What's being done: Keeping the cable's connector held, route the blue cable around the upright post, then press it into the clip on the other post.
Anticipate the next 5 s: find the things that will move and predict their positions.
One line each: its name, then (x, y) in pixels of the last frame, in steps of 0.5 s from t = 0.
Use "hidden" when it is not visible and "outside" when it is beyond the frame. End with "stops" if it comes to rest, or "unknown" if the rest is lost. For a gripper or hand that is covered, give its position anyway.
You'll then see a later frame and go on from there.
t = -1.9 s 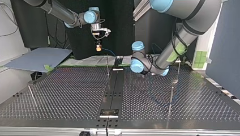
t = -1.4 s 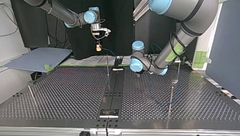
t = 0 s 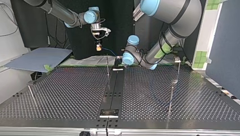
blue cable: (149, 78) (149, 78) (149, 78) (150, 77) (151, 76) (152, 75) (152, 75) (152, 74) stops
robot's left gripper: (127, 64) (126, 64) (122, 64) (119, 60) (115, 59) (117, 57) (115, 56) (116, 56) (115, 56) (115, 56) (115, 59)

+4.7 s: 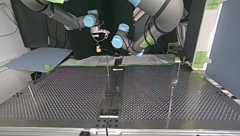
blue cable: (152, 73) (151, 73) (150, 72) (149, 72) (149, 71) (147, 70) (145, 70) (143, 69) (141, 69) (138, 68) (131, 65)
robot's left gripper: (115, 57) (114, 60) (112, 60) (112, 61) (112, 61) (114, 60) (113, 65) (117, 67) (119, 66) (121, 66) (121, 68)
robot's right gripper: (99, 49) (98, 52) (95, 55) (93, 56) (92, 57) (91, 58) (88, 60) (85, 61) (81, 63) (79, 63) (76, 64)

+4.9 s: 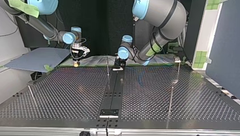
blue cable: (133, 66) (126, 61) (122, 58) (120, 57) (120, 55) (119, 55) (119, 55) stops
robot's left gripper: (121, 68) (123, 69) (123, 69) (117, 69) (117, 64) (114, 56) (110, 56) (109, 58) (109, 57) (106, 55) (113, 54)
robot's right gripper: (77, 64) (73, 65) (70, 68) (71, 68) (73, 68) stops

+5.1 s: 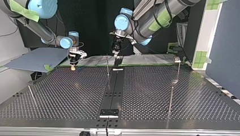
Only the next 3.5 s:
robot's left gripper: (114, 54) (118, 51) (125, 47) (130, 40) (132, 39) stops

